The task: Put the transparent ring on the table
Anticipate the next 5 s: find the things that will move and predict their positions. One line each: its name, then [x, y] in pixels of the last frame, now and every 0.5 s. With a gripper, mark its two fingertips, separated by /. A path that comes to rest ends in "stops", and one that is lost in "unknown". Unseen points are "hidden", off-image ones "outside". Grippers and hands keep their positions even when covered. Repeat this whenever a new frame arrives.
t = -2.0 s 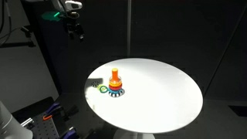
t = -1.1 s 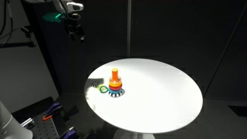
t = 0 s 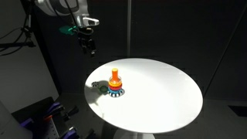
gripper: [92, 58]/[86, 55] [98, 63]/[91, 59] [102, 66]/[95, 62] [102, 66]/[95, 62] [103, 68]/[97, 63] [108, 70]/[102, 65] [112, 73]/[105, 69] [113, 76]/[106, 72] [114, 77]/[108, 73] [114, 80]/[108, 75] [116, 81]/[109, 76]

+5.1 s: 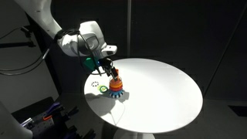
transparent ring: [116, 80] [116, 80] [116, 80] [116, 80] [116, 79] [116, 79] [116, 78] [115, 74] [113, 69] [111, 64] [107, 62]
gripper: [116, 81]/[110, 77] [117, 83]/[110, 78] [117, 84]/[110, 79] [117, 84]/[111, 79] [117, 84]/[110, 79] [117, 83]/[111, 79] [117, 82]/[111, 77] [117, 79]/[111, 74] [114, 73]/[109, 69] [112, 66]/[107, 62] [107, 66]/[103, 62]

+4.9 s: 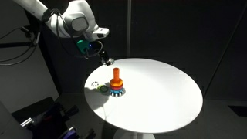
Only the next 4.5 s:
transparent ring: [108, 62] [106, 64] [106, 64] [105, 69] [104, 73] [103, 78] [95, 87] stops
gripper: [108, 65]/[104, 61] [106, 68]/[101, 63] [106, 68]/[101, 64] [106, 72]/[100, 68] [106, 77]/[100, 73] [106, 81]/[100, 77] [105, 80]/[100, 75] [102, 78]/[99, 72] [103, 71]/[100, 65] [101, 65]/[98, 60]

